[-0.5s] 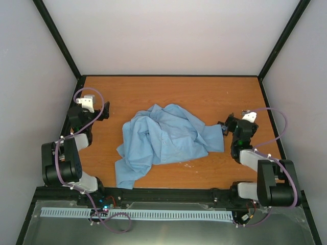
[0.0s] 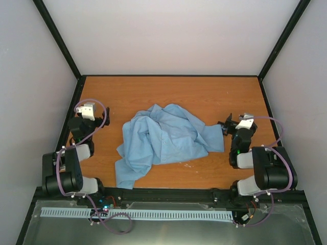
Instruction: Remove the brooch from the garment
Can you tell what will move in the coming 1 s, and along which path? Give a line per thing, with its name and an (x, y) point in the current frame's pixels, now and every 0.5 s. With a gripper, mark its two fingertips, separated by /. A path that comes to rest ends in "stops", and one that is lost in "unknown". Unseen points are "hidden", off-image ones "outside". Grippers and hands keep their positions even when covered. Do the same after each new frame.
robot's left gripper: (90, 106)/(108, 108) (91, 114)/(109, 115) (90, 113)/(108, 115)

